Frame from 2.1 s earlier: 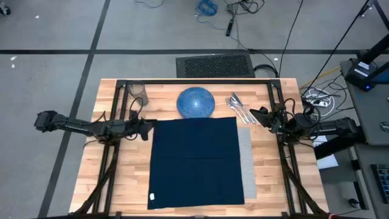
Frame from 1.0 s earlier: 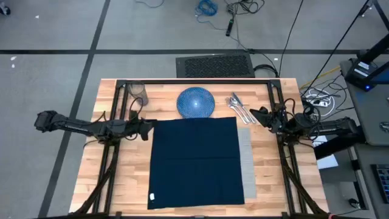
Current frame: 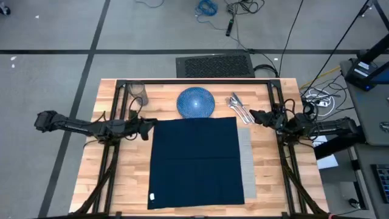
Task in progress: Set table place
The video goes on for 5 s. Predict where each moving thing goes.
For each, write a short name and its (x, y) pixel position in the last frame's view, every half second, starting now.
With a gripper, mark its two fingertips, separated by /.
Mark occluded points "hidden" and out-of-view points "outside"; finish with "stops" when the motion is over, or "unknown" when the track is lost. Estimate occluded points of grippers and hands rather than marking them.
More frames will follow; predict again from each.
left gripper: (157, 121)/(157, 119) (153, 110)/(152, 108) (156, 102)/(154, 99) (161, 112)/(162, 108) (159, 125)/(165, 121) (158, 128)/(165, 122) (157, 128)/(165, 122) (156, 128)/(165, 122) (156, 128)/(164, 123) (158, 128)/(163, 125) (160, 129)/(162, 128)
right gripper: (249, 112)/(250, 110) (256, 100)/(257, 98) (255, 92)/(255, 90) (247, 100)/(248, 97) (242, 120)/(242, 118) (239, 125)/(238, 123) (239, 125)/(238, 123) (239, 125)/(238, 123) (239, 124)/(239, 123) (240, 124)/(239, 122) (239, 124)/(236, 119)

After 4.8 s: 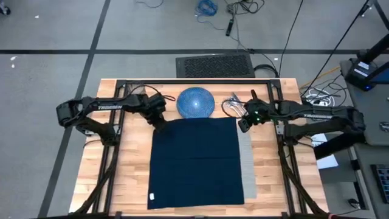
navy cloth napkin: (196, 163) (196, 163) (196, 163) (196, 163) (196, 164) (196, 164) (196, 165) (196, 171) (196, 176) (196, 181) (196, 182)
left gripper: (159, 128)/(161, 127) (161, 130)/(163, 129) (161, 130)/(163, 129) (161, 130)/(163, 129) (161, 130)/(163, 129) (160, 131)/(162, 130) (159, 133)/(161, 132) (158, 144)/(160, 142) (157, 154)/(159, 153) (156, 164)/(158, 163) (155, 168)/(157, 167)
right gripper: (241, 125)/(238, 120) (238, 124)/(233, 118) (236, 123)/(230, 117) (236, 123)/(230, 118) (235, 124)/(233, 122) (236, 123)/(235, 121) (238, 128)/(236, 127) (240, 139)/(239, 137) (243, 149)/(242, 148) (246, 160)/(245, 158) (245, 168)/(244, 166)

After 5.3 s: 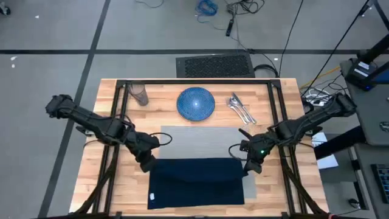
left gripper: (154, 170)/(156, 169) (152, 179)/(154, 178) (153, 182)/(154, 181) (151, 188)/(153, 186) (150, 191)/(153, 190) (150, 190)/(155, 189) (150, 189)/(157, 189) (150, 187)/(158, 188) (153, 182)/(162, 182) (158, 176)/(165, 175) (156, 173)/(160, 173)
right gripper: (245, 172)/(243, 170) (243, 174)/(241, 172) (244, 179)/(242, 178) (245, 186)/(243, 184) (245, 191)/(243, 189) (243, 192)/(241, 190) (241, 193)/(239, 192) (242, 196)/(239, 194) (242, 196)/(237, 192) (233, 185)/(228, 181) (226, 175)/(224, 172)

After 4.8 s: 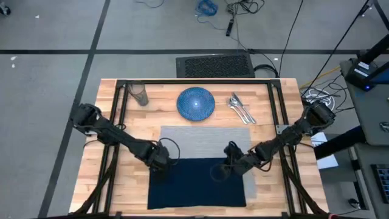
navy cloth napkin: (196, 182) (195, 179) (191, 171) (188, 164) (188, 164) (188, 164) (188, 164) (188, 164) (188, 164) (188, 164) (191, 164)
left gripper: (156, 176)/(162, 176) (155, 168)/(159, 168) (155, 153)/(157, 153) (154, 140)/(159, 140) (154, 139)/(161, 139) (151, 145)/(157, 142) (148, 150)/(154, 145) (147, 153)/(153, 147) (146, 155)/(151, 148) (148, 153)/(150, 150) (155, 150)/(156, 147)
right gripper: (227, 176)/(224, 173) (224, 172)/(223, 170) (221, 165)/(219, 164) (218, 161)/(217, 159) stops

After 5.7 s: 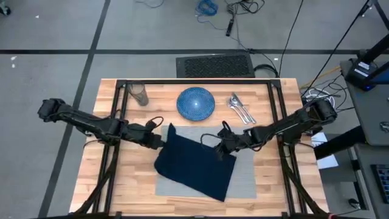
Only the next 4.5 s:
navy cloth napkin: (196, 165) (204, 167) (208, 170) stops
left gripper: (165, 145)/(166, 144) (187, 153)/(188, 151) (213, 167)/(214, 165) (207, 166)/(210, 162) (201, 164)/(205, 159) (188, 161)/(194, 157) (179, 159)/(185, 155) (177, 160)/(183, 156) (177, 161)/(183, 158) (177, 167)/(183, 163)
right gripper: (218, 156)/(216, 153) (227, 136)/(225, 133) (236, 132)/(234, 128) (236, 145)/(233, 141) (236, 158)/(233, 154) (225, 167)/(223, 163) (218, 182)/(216, 179) (229, 188)/(227, 185) (228, 188)/(226, 185) (217, 185)/(215, 182)

